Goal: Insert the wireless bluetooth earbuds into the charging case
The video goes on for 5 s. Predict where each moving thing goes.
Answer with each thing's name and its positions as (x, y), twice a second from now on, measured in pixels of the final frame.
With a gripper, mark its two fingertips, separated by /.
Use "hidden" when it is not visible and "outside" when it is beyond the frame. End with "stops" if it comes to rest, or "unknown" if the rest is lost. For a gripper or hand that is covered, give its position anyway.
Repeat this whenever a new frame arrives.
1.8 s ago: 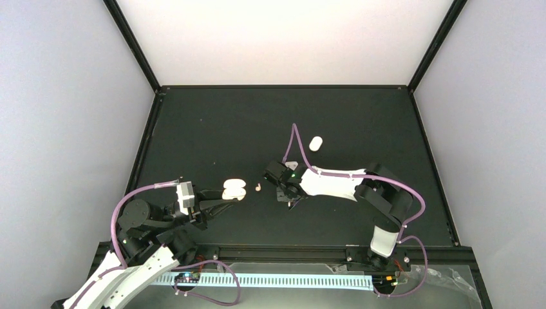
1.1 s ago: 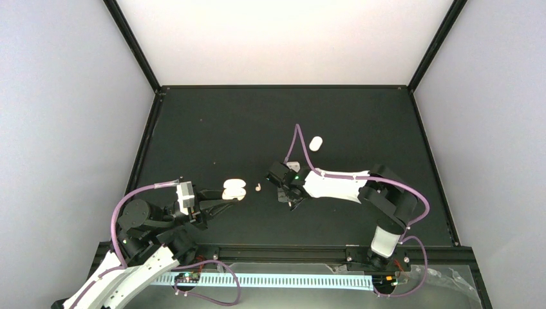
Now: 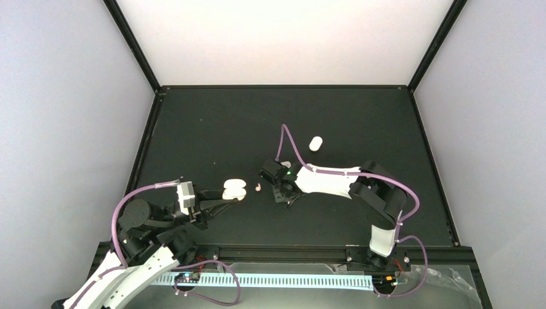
open white charging case: (235, 190) (235, 190) (235, 190) (235, 190) (235, 190) (236, 186) (241, 174) (245, 161) (250, 144) (257, 146) (262, 151)
white earbud: (288, 202) (288, 202) (288, 202) (288, 202) (288, 203) (289, 197) (294, 170) (299, 143) (308, 117) (304, 128) (296, 144)
left gripper: (235, 192)/(239, 200) (235, 192)/(239, 200) (235, 192)/(239, 200) (235, 192)/(239, 200) (236, 192)/(239, 200) (238, 189)/(241, 197) (243, 176)/(246, 184) (248, 164)/(250, 171) (254, 147)/(257, 155) (261, 148)/(263, 156) (267, 153)/(269, 162)
right gripper: (282, 201)/(291, 201) (282, 201)/(290, 201) (282, 201)/(290, 201) (283, 201)/(290, 201) (284, 202)/(290, 201) (287, 196)/(291, 196) (294, 167)/(295, 169) (301, 139)/(299, 142) (312, 112)/(307, 116) (306, 123)/(302, 130) (297, 139)/(292, 147)

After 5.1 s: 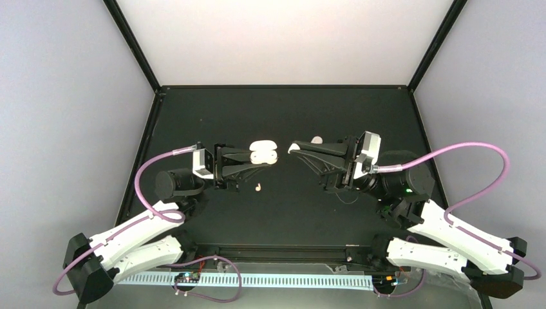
white earbud: (293, 148) (282, 150) stops
right gripper: (294, 143)/(290, 152) (282, 145)/(280, 153) (280, 145)/(278, 153) (279, 146)/(277, 154) (279, 146)/(276, 155) (279, 147)/(276, 155) (279, 147)/(276, 155) (279, 146)/(277, 155) (280, 145)/(278, 153) (282, 142)/(279, 153) (290, 138)/(283, 156)

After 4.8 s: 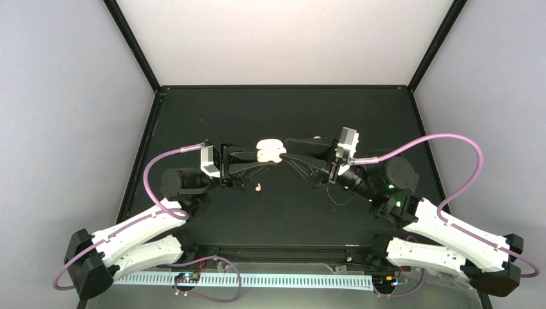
right gripper: (285, 139)/(280, 154) (295, 135)/(285, 154) (299, 130)/(287, 149) (294, 132)/(282, 151) (293, 134)/(282, 154) (291, 136)/(281, 157) (297, 134)/(287, 156) (298, 133)/(288, 154) (293, 134)/(283, 154) stops

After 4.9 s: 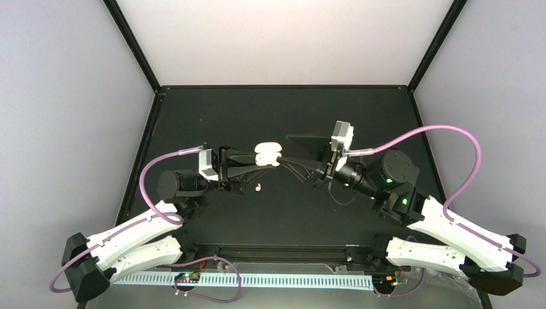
open white charging case: (268, 154) (251, 154) (231, 166) (226, 174) (227, 177) stops
white earbud: (276, 156) (260, 155) (240, 167) (234, 175) (235, 178) stops
left gripper: (272, 156)/(275, 166) (255, 156)/(259, 165) (235, 168)/(239, 176) (229, 176)/(233, 184) (230, 179)/(234, 186) stops
right gripper: (286, 137)/(277, 159) (312, 129)/(298, 153) (272, 149)/(266, 157) (259, 169)/(258, 177) (254, 178)/(257, 187) (253, 183)/(258, 191) (256, 184)/(261, 192) (258, 182)/(264, 191) (261, 180)/(266, 190) (261, 176)/(265, 186) (259, 172)/(263, 181)

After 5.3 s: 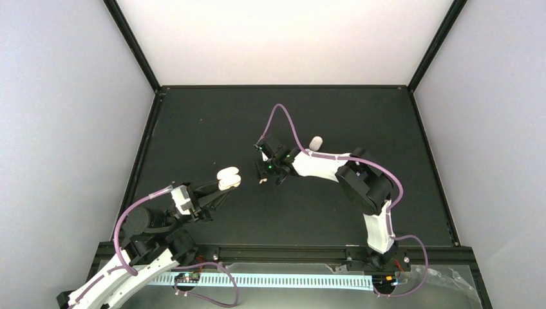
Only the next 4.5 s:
white earbud: (263, 181) (263, 180) (261, 181) (258, 182) (256, 183) hidden hidden hidden hidden (269, 172)
right gripper: (258, 170)/(262, 178) (257, 171)/(264, 176) (255, 174)/(264, 176) (252, 178)/(261, 178) (249, 181)/(258, 180) (252, 183)/(258, 181) (257, 180)/(263, 179) (265, 177)/(269, 176) (268, 174)/(273, 173) (266, 169)/(272, 170)

